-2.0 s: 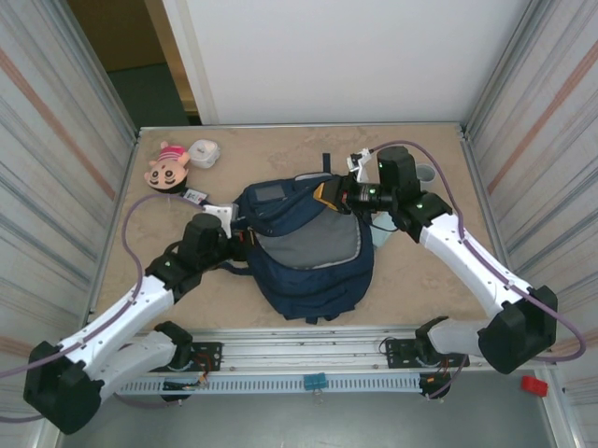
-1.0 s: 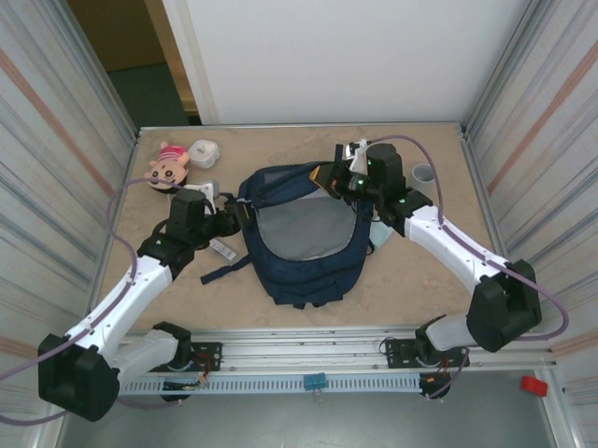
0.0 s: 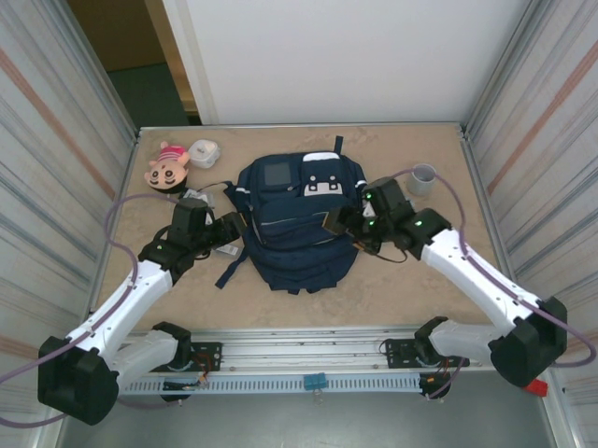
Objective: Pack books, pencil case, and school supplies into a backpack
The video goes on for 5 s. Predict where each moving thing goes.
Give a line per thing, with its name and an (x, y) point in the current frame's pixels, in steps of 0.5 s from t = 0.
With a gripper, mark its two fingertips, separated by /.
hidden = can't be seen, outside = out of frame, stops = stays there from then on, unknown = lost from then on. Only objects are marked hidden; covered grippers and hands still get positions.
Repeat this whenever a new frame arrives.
navy backpack: (300, 220) (300, 220) (300, 220) (300, 220) (300, 220) (300, 220) (301, 220) (302, 220) (302, 220) (301, 219) (309, 229)
robot's left gripper: (222, 230)/(241, 222) (221, 228)/(240, 221) (224, 224)/(244, 217) (228, 220)/(248, 214) (229, 219)/(249, 212) (229, 217)/(249, 211) (229, 217)/(249, 211) (269, 207)/(288, 219) (297, 213)/(306, 238) (299, 230)/(301, 238) (314, 233)/(314, 234)
robot's right gripper: (328, 225)/(350, 239) (383, 213)/(410, 228) (379, 216)/(405, 227) (376, 214)/(400, 224) (379, 219)/(401, 229) (384, 222)/(411, 231) (387, 228)/(405, 232) (391, 219)/(408, 227) (384, 227)/(399, 237) (383, 225)/(397, 235) (393, 211)/(406, 224)

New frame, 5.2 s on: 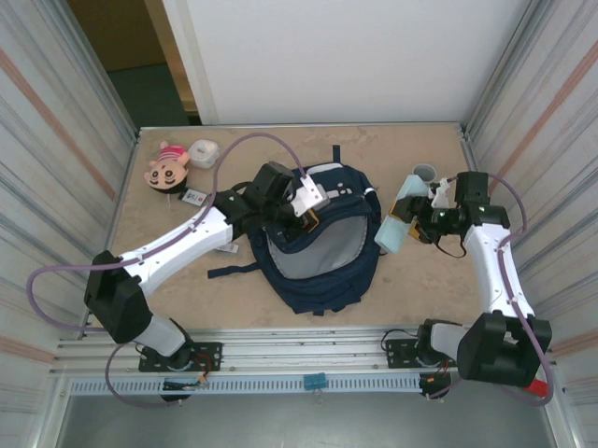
light blue pencil case: (401, 214) (362, 245) (337, 237) (313, 229) (303, 225) hidden hidden hidden hidden hidden hidden
robot's left gripper: (316, 220)/(316, 221) (312, 202)/(312, 202) (313, 197)/(313, 198) (311, 194)/(312, 195) (311, 194)/(312, 194) (309, 191)/(310, 192) (302, 192)/(302, 193) (297, 217)/(297, 217) (271, 220)/(293, 225) (206, 200)/(230, 193) (201, 197)/(224, 189)
robot's right gripper: (391, 212)/(403, 225) (353, 243)/(364, 256) (325, 227)/(333, 244) (325, 229)/(333, 249) (310, 237)/(317, 250) (292, 225)/(295, 232) (298, 220)/(304, 232) (346, 220)/(356, 232) (353, 219)/(367, 229) (338, 217)/(353, 225) (332, 217)/(347, 225)

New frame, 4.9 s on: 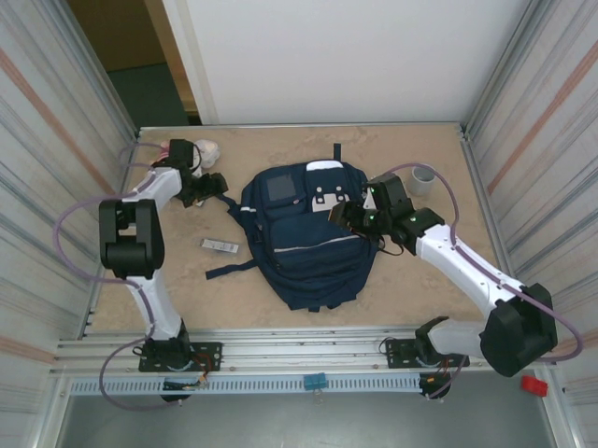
small black-and-white eraser pack: (193, 197) (193, 197) (197, 228) (195, 227) (194, 227) (196, 225) (197, 221) (211, 224) (237, 233) (247, 235) (266, 231)
robot's left gripper: (201, 198)/(223, 189) (201, 195)/(222, 187) (194, 231)/(217, 222) (183, 218)/(208, 215) (186, 223)/(209, 222) (188, 223)/(208, 222) (188, 225)/(205, 224) (206, 217)/(220, 209) (240, 237)/(247, 224) (246, 236)/(251, 222) (245, 233)/(256, 215)
robot's right gripper: (332, 217)/(347, 224) (329, 220)/(344, 227) (327, 221)/(342, 228) (327, 220)/(342, 228) (327, 220)/(342, 228) (327, 219)/(341, 226) (327, 218)/(341, 225) (293, 225)/(307, 226) (257, 239)/(270, 237) (254, 236)/(258, 235) (275, 233)/(278, 232)

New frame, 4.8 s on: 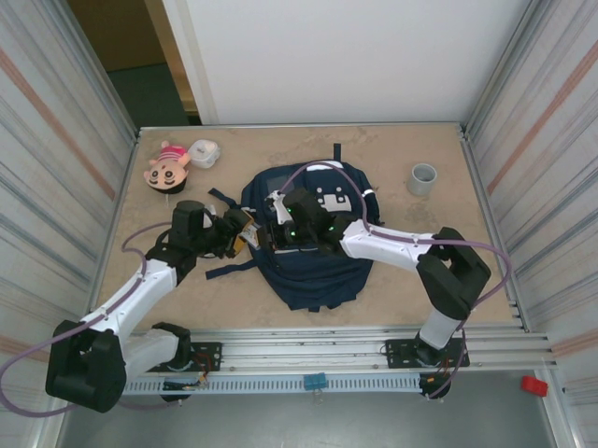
small black-and-white eraser pack: (249, 234) (292, 226) (336, 218) (377, 213) (392, 220) (353, 240) (325, 221) hidden hidden hidden (316, 211)
robot's left gripper: (246, 238)/(253, 221) (266, 226)/(286, 220) (306, 239)/(318, 265) (312, 244)/(318, 263) (318, 222)/(319, 224) (312, 196)/(314, 197) (312, 188)/(314, 189) (309, 184)/(310, 185) (308, 182)/(309, 182) (306, 183)/(307, 183) (306, 186)/(307, 187)
robot's right gripper: (257, 235)/(260, 234) (336, 213)/(338, 213) (376, 215)/(378, 217) (379, 218)/(381, 220) (404, 224)/(406, 227) (357, 244)/(359, 247) (327, 225)/(328, 227) (310, 204)/(312, 208) (305, 197)/(309, 206) (315, 205)/(323, 218) (336, 212)/(349, 221)

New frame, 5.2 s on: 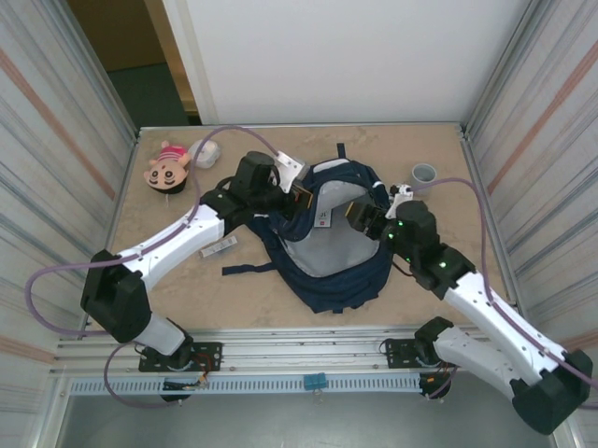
robot's left gripper: (310, 196)/(311, 197) (317, 215)/(329, 227) (278, 213)/(294, 224) (272, 218)/(290, 228) (249, 223)/(268, 231) (262, 225)/(272, 245) (271, 215)/(274, 236) (276, 228)/(277, 240) (279, 235)/(279, 237) (282, 243)/(282, 243) (285, 258)/(285, 258)
robot's right gripper: (352, 206)/(368, 211) (347, 223)/(370, 209) (333, 271)/(341, 241) (326, 275)/(326, 244) (322, 272)/(321, 245) (323, 249)/(323, 247) (325, 238)/(325, 237) (325, 234)/(326, 232) (326, 229)/(326, 228) (324, 223)/(324, 221) (326, 235)/(333, 220)

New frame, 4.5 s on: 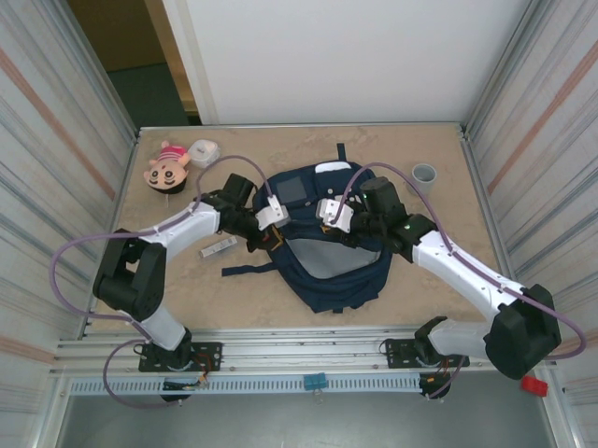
navy backpack: (324, 235) (326, 237) (328, 239) (328, 239) (326, 237) (311, 229) (315, 225) stops
robot's left gripper: (282, 243)/(282, 244) (285, 258)/(285, 258) (289, 270)/(289, 271) (289, 269)/(289, 269) (291, 269)/(291, 269) (307, 280)/(307, 281) (298, 245)/(303, 273) (295, 233)/(298, 259) (308, 243)/(308, 244) stops
robot's right gripper: (324, 223)/(324, 221) (326, 235)/(333, 220) (336, 249)/(351, 255) (337, 268)/(352, 288) (336, 260)/(341, 267) (334, 242)/(337, 247) (345, 227)/(347, 230) (339, 224)/(341, 225) (352, 226)/(362, 232) (330, 263)/(343, 266) (326, 257)/(336, 259)

